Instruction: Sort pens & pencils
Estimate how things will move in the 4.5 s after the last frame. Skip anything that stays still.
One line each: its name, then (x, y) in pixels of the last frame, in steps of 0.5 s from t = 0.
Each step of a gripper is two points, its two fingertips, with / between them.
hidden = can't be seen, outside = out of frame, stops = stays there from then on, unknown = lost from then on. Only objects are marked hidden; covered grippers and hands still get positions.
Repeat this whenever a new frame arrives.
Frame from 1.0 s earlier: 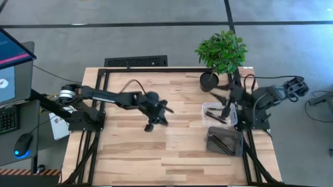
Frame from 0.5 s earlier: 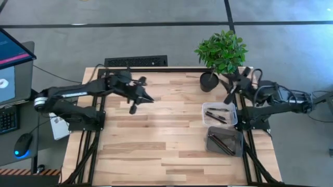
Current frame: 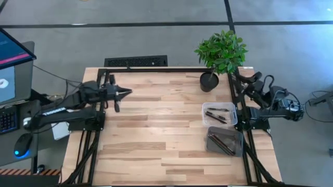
robot's left gripper: (133, 90)/(133, 91) (123, 89)/(123, 90) (125, 92)/(125, 93) (125, 96)/(125, 97) (125, 90)/(126, 91) stops
robot's right gripper: (231, 79)/(234, 75) (226, 82)/(230, 77) (218, 85)/(221, 82) (215, 89)/(218, 85) stops

